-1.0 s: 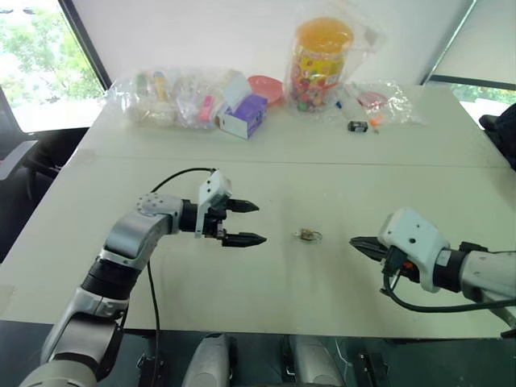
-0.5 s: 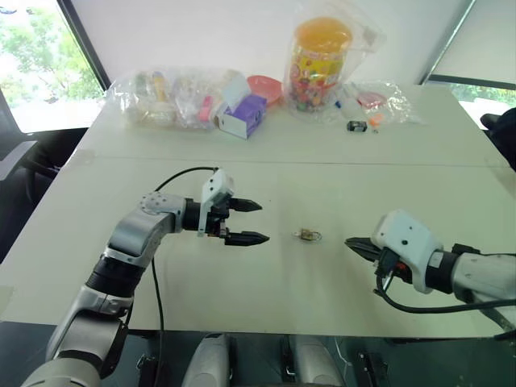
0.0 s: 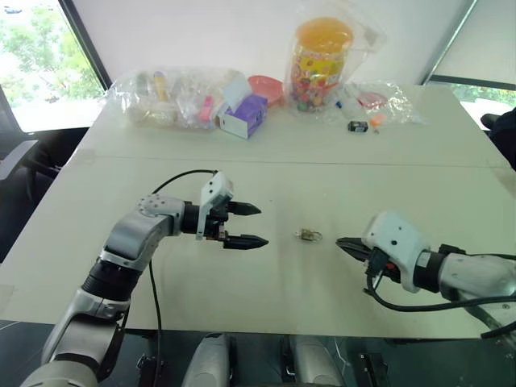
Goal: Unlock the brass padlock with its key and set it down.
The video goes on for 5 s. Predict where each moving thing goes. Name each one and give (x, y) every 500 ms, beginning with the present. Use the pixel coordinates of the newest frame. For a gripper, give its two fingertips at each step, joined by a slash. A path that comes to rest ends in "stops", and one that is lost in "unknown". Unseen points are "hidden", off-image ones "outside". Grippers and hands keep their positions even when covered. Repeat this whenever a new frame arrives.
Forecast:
brass padlock: (310, 235) (310, 235) (310, 236) (307, 234) (307, 215) (305, 221) (305, 221) (305, 221) (310, 214) (306, 216) (302, 218)
small metal key: (298, 235) (298, 235) (297, 235) (293, 231) (293, 213) (290, 220) (289, 220) (289, 220) (293, 211) (290, 212) (286, 214)
left gripper: (261, 212)/(269, 242) (264, 208)/(273, 239) (261, 208)/(271, 238) (261, 206)/(272, 236) (276, 202)/(285, 229) (283, 207)/(288, 224) (288, 213)/(291, 221) (288, 217)/(289, 221) (293, 207)/(295, 210) (292, 204)/(298, 215) (290, 202)/(300, 219)
right gripper: (337, 239)/(335, 243) (324, 223)/(310, 253) (311, 220)/(301, 248) (304, 226)/(302, 240) (302, 207)/(301, 221) (300, 213)/(298, 228) (299, 213)/(298, 228) (299, 213)/(298, 228) (305, 206)/(301, 220) (300, 207)/(297, 223) (294, 209)/(293, 226)

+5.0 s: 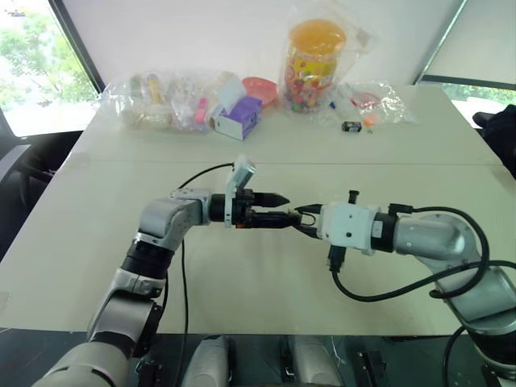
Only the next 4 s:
brass padlock: (302, 218) (306, 216) (301, 214) (294, 214) (296, 206) (302, 209) (310, 218) (306, 219) (300, 218)
small metal key: (286, 214) (289, 213) (285, 213) (278, 211) (281, 204) (288, 208) (298, 217) (295, 217) (288, 215)
left gripper: (290, 202)/(300, 219) (301, 212)/(304, 218) (297, 212)/(300, 217) (290, 211)/(293, 216) (293, 205)/(297, 209) (300, 208)/(303, 213) (308, 218)/(311, 221) (305, 215)/(314, 223) (298, 210)/(315, 225)
right gripper: (294, 209)/(293, 226) (298, 207)/(296, 223) (294, 202)/(289, 236) (304, 195)/(302, 200) (305, 213)/(304, 217) (315, 226)/(314, 229) (321, 226)/(319, 230) stops

